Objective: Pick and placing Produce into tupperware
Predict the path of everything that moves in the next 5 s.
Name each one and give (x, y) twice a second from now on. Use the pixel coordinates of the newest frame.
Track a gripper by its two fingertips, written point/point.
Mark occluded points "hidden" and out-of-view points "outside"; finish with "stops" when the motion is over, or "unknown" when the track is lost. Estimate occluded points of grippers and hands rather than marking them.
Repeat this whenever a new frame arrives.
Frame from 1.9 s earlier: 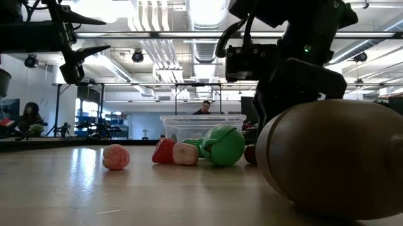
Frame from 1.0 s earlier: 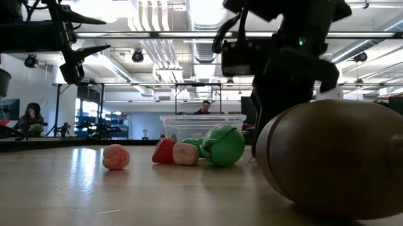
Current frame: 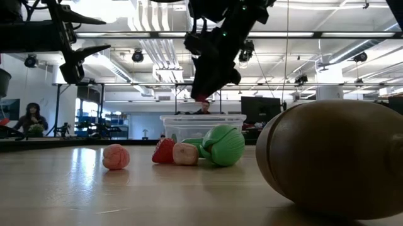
brown kiwi: (334, 159) (334, 159) (334, 159) (334, 159) (334, 159) (334, 159) (334, 159) (321, 162) (298, 165) (275, 169) (266, 165)
right gripper: (193, 97)/(200, 99) (198, 78)/(206, 87) (240, 81)/(254, 83) (292, 91)/(312, 81) (334, 97)/(360, 79) (335, 91)/(368, 76) (336, 85)/(375, 73) (326, 89)/(373, 80) (308, 98)/(365, 92) (290, 108)/(357, 104) (276, 123)/(333, 117)

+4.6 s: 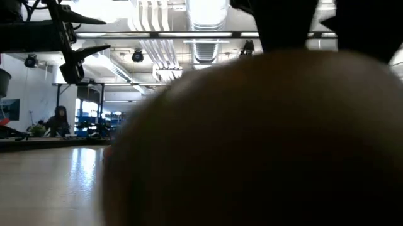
brown kiwi: (271, 169) (265, 164) (259, 158) (251, 153) (242, 150) (167, 30) (190, 57) (207, 90) (208, 120) (201, 134) (200, 137)
right gripper: (286, 110)/(356, 107) (274, 127)/(328, 120) (261, 144)/(300, 134) (241, 158)/(269, 144) (225, 156)/(258, 142) (148, 22)/(186, 41) (177, 56)/(203, 63) (196, 91)/(217, 92) (200, 107)/(225, 108) (204, 88)/(231, 91) (219, 73)/(261, 76)

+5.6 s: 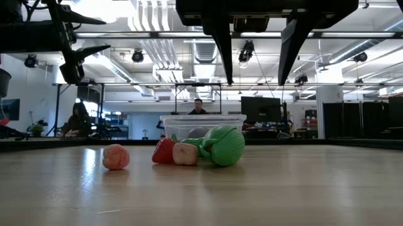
brown kiwi: (200, 137) (200, 137) (200, 137) (200, 137) (200, 137) (200, 137) (194, 137) (188, 137) (184, 137) stops
green cabbage: (223, 146) (223, 146) (223, 146) (219, 146) (211, 118) (203, 90) (203, 102) (206, 125) (207, 138) stops
right gripper: (230, 85)/(281, 86) (210, 109)/(266, 114) (197, 131)/(251, 139) (195, 147)/(246, 156) (189, 121)/(232, 131) (182, 96)/(218, 106) (186, 87)/(214, 95) (193, 83)/(213, 86) (208, 84)/(210, 87) (198, 113)/(209, 116) (196, 132)/(207, 138)

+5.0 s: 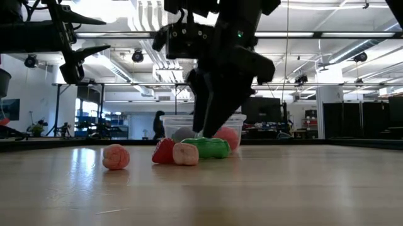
right gripper: (196, 132)/(207, 138) (198, 135)/(205, 142) (193, 133)/(200, 140) (197, 140)/(203, 147) (203, 142)/(209, 149) (193, 106)/(198, 113) (183, 69)/(187, 77) (209, 136)/(210, 141) (200, 141)/(201, 146) (203, 153)/(204, 158) (196, 145)/(197, 150)

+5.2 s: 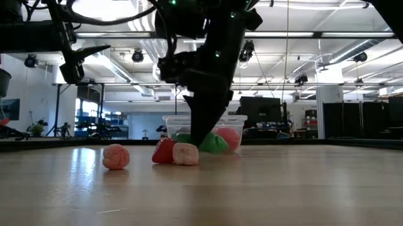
green cucumber: (201, 143) (180, 78) (205, 110) hidden hidden hidden hidden hidden hidden hidden hidden
red strawberry: (165, 152) (165, 152) (165, 152) (165, 152) (165, 152) (165, 152) (166, 152) (169, 152) (171, 151) (172, 85) hidden
right gripper: (194, 143)/(195, 147) (173, 76)/(172, 79) (200, 108)/(197, 111) (197, 104)/(188, 103) (173, 85)/(165, 79) (165, 112)/(152, 107) (172, 136)/(158, 140) (174, 146)/(159, 154) (174, 148)/(161, 155) (174, 83)/(162, 85) (185, 68)/(174, 69)

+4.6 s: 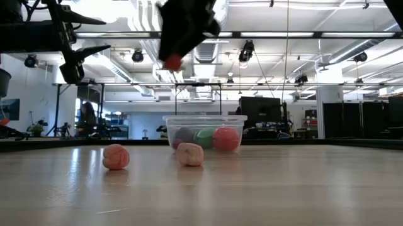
pale pink produce piece: (190, 154) (190, 154) (190, 154) (190, 154) (190, 154) (190, 154) (190, 154) (193, 154) (194, 154) (201, 94) hidden
right gripper: (174, 59)/(162, 60) (189, 71)/(178, 72) (203, 84)/(193, 84) (209, 114)/(182, 112) (215, 138)/(178, 132) (213, 141)/(171, 132) (209, 158)/(171, 153) (209, 160)/(178, 156) (207, 160)/(181, 157) (208, 97)/(192, 96) (213, 101)/(195, 99)

